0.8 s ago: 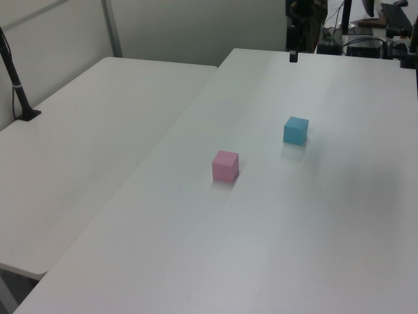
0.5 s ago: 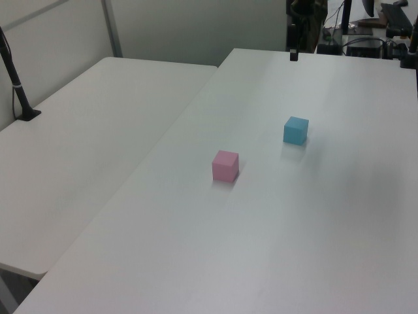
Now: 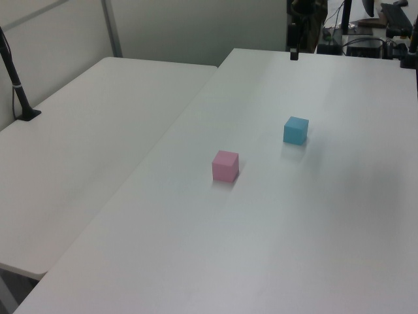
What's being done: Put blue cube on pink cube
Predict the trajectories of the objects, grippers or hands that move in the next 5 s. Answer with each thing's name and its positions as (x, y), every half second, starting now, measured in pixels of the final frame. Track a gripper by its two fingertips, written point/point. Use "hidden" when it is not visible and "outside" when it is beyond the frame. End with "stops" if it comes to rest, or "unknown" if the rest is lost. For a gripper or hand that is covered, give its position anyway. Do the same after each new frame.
blue cube: (296, 131) (296, 131) (296, 131) (296, 131) (296, 131) (296, 131) (295, 131) (297, 101) (298, 73) (267, 93) (241, 110)
gripper: (304, 49)/(295, 60) (303, 47)/(294, 57) (303, 46)/(294, 56) (306, 58)/(298, 69) (307, 95)/(299, 111) (303, 116)/(295, 132) (299, 125)/(294, 138) (301, 99)/(295, 110) (304, 64)/(298, 74) (271, 84)/(265, 96) (245, 104)/(237, 115)

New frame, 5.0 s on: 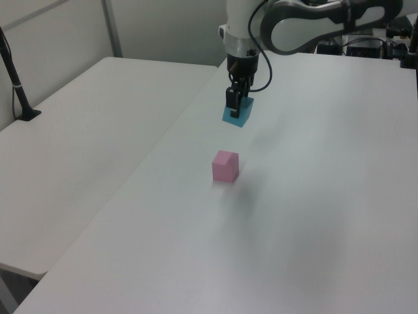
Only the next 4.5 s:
blue cube: (238, 111) (232, 126) (227, 140) (226, 148) (225, 150) stops
gripper: (243, 104)/(235, 116) (234, 119)/(226, 131) (234, 133)/(226, 146) (231, 140)/(223, 153) (231, 143)/(223, 155) (231, 145)/(223, 157) (234, 141)/(221, 159) (246, 112)/(233, 129) (295, 54)/(281, 66) (314, 50)/(304, 63)

